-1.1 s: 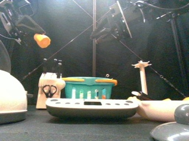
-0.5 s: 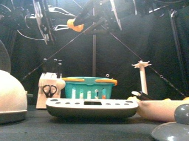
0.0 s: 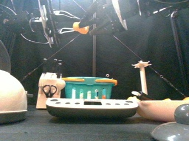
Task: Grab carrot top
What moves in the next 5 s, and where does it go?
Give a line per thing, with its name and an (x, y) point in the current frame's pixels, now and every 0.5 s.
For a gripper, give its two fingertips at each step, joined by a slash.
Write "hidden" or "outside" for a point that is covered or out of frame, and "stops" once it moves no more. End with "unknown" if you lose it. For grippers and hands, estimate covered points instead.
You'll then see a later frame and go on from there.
robot's left gripper: (77, 31)/(75, 15) (78, 30)/(76, 15) (78, 32)/(76, 14) (74, 33)/(71, 16) (31, 67)/(30, 57) outside outside outside (7, 78)/(9, 73) outside outside
robot's right gripper: (85, 22)/(94, 30) (83, 20)/(91, 27) (85, 29)/(93, 35) (128, 80)/(135, 82) (128, 76)/(136, 78) (127, 77)/(135, 78) (128, 79)/(135, 81) (128, 80)/(136, 81) (128, 80)/(136, 81) (127, 81)/(134, 82) (125, 82)/(133, 84)

